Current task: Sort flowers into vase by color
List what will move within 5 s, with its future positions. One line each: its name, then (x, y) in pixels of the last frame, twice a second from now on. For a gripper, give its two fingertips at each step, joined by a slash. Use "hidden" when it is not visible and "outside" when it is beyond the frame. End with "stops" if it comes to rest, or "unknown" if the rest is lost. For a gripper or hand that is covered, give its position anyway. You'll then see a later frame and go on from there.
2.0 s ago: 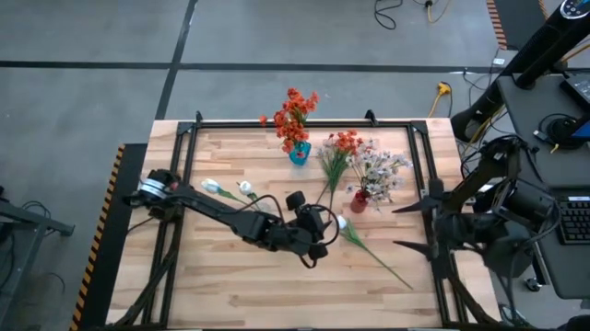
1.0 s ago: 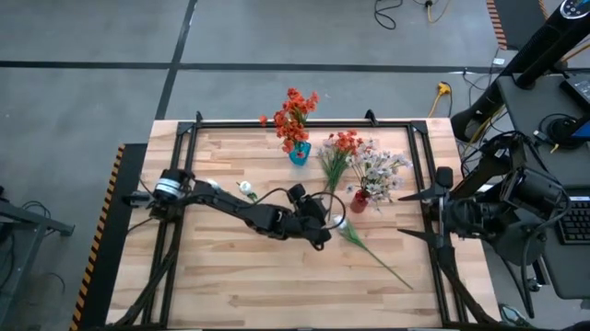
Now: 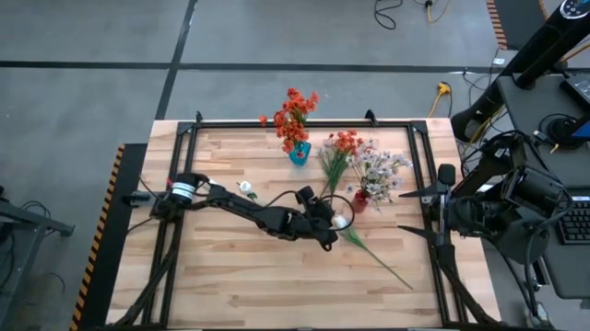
white tulip: (251, 196) (251, 194) hidden hidden (242, 219) stops
robot's left gripper: (329, 202)/(334, 210) (330, 201)/(334, 209) (338, 216)/(341, 226) (330, 211)/(329, 223) (327, 204)/(326, 215) (332, 203)/(330, 213) (331, 201)/(329, 211) (329, 203)/(326, 212) (324, 206)/(322, 213) (322, 199)/(321, 206) (318, 193)/(319, 200)

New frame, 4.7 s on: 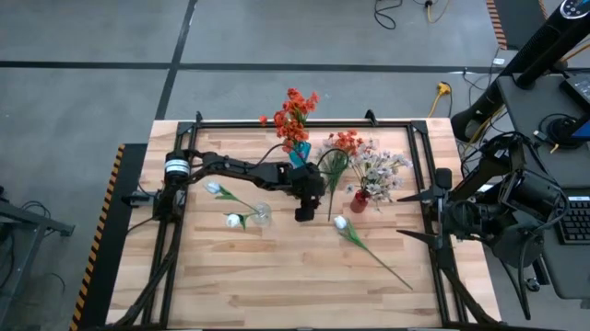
orange flower bunch: (340, 157) (340, 157) (340, 157) (340, 157) (342, 158) (351, 164) (357, 165) (358, 156) (360, 134) (371, 121) (370, 131)
pale lilac flower bunch: (332, 168) (332, 168) (332, 168) (332, 168) (334, 169) (343, 173) stops
robot's left gripper: (320, 196)/(319, 204) (318, 190)/(319, 197) (320, 195)/(322, 202) (321, 193)/(324, 203) (320, 192)/(324, 201) (322, 196)/(322, 197) (323, 193)/(323, 193) (321, 186)/(321, 186) (315, 168)/(315, 168) (311, 152)/(311, 152) (306, 155)/(306, 155)
robot's right gripper: (397, 229)/(397, 202) (397, 229)/(396, 202) (397, 230)/(396, 203) (396, 230)/(396, 203) (395, 232)/(395, 206) (393, 235)/(393, 208) (391, 238)/(391, 211) (391, 238)/(391, 211) (391, 238)/(391, 211) (390, 232)/(392, 205) (370, 209)/(376, 184)

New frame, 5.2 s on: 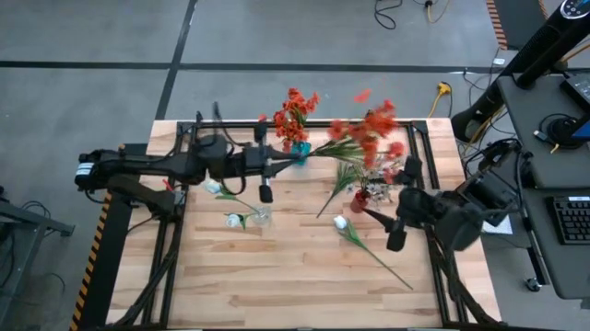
orange flower bunch: (366, 138) (302, 137) (311, 140) (324, 142) (327, 141) (327, 134) (325, 118) (322, 112) (318, 111) stops
white tulip: (228, 195) (231, 202) (254, 213) stops
white tulip: (242, 219) (260, 221) (272, 221) stops
clear glass vase: (262, 215) (270, 214) (275, 214) stops
robot's left gripper: (301, 158)/(301, 158) (283, 168)/(283, 168) (286, 168)/(286, 168) (286, 163)/(286, 163) (286, 162)/(286, 162) (287, 156)/(287, 157) (274, 143)/(277, 157) (249, 144)/(251, 159) stops
robot's right gripper: (361, 207)/(367, 182) (340, 201)/(345, 175) (322, 187)/(325, 161) (304, 177)/(307, 149) (297, 162)/(299, 143) (297, 152)/(297, 148) (304, 129)/(305, 127) (313, 101)/(314, 99) (308, 113)/(308, 112) (305, 118)/(306, 117) (305, 119)/(305, 118)

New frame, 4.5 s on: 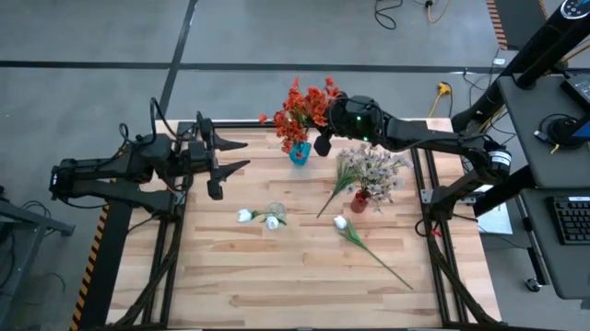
orange flower bunch: (314, 110) (314, 112) (314, 113) (313, 115) (309, 117) (304, 119) stops
robot's right gripper: (305, 118)/(306, 117) (305, 119)/(305, 118) (305, 120)/(305, 119) (305, 122)/(306, 120) (305, 127)/(309, 119) (310, 131)/(318, 116) (318, 120)/(327, 104) (323, 132)/(329, 111) (347, 203)/(345, 181) (380, 246)/(384, 227) (380, 271)/(386, 254)

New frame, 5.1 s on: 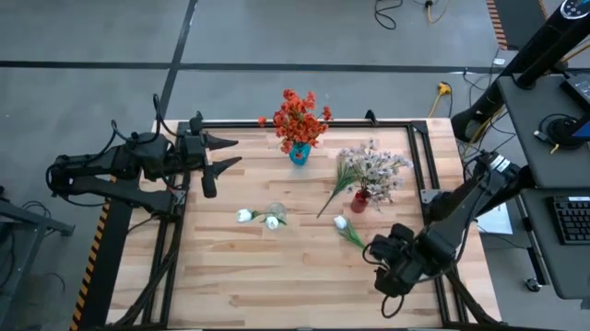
white tulip: (363, 246) (363, 246) (363, 246) (363, 246) (360, 248) (350, 242) (335, 232) (319, 223) (302, 214) (286, 207) (268, 201)
robot's left gripper: (239, 144)/(242, 157) (239, 145)/(242, 158) (239, 146)/(242, 159) (239, 146)/(242, 159) (239, 146)/(242, 159) (239, 147)/(242, 160) (239, 147)/(242, 160) (239, 146)/(242, 160) (239, 147)/(242, 161) (251, 176)/(248, 190) (263, 176)/(260, 190)
robot's right gripper: (377, 272)/(383, 255) (368, 259)/(373, 246) (362, 251)/(367, 240) (359, 249)/(365, 238) (359, 248)/(359, 247) (349, 245)/(350, 245) (324, 235)/(325, 235) (308, 231)/(308, 230) (293, 202)/(293, 201) (279, 202)/(279, 202) (256, 197)/(256, 197)

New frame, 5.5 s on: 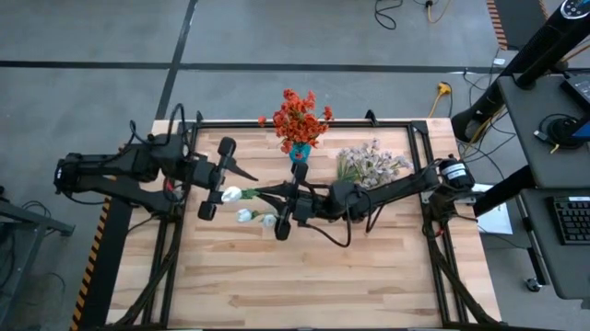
white tulip: (251, 195) (249, 189) (249, 185) (248, 183) (248, 181) (256, 186) (260, 188) (262, 191) (265, 194) (278, 198) (293, 202)
robot's left gripper: (258, 182)/(253, 197) (262, 183)/(259, 194) (259, 187)/(259, 188) (244, 166)/(244, 166) (252, 182)/(252, 182) (262, 189)/(262, 189) (264, 191)/(264, 191) (267, 193)/(267, 193) (270, 194)/(270, 197) (270, 192)/(268, 200) (256, 177)/(255, 187)
robot's right gripper: (255, 191)/(255, 191) (255, 188)/(255, 187) (255, 188)/(259, 177) (271, 177)/(280, 164) (282, 177)/(292, 164) (287, 175)/(297, 163) (291, 172)/(302, 160) (292, 173)/(303, 161) (294, 174)/(305, 162) (295, 173)/(306, 161) (303, 168)/(315, 157)

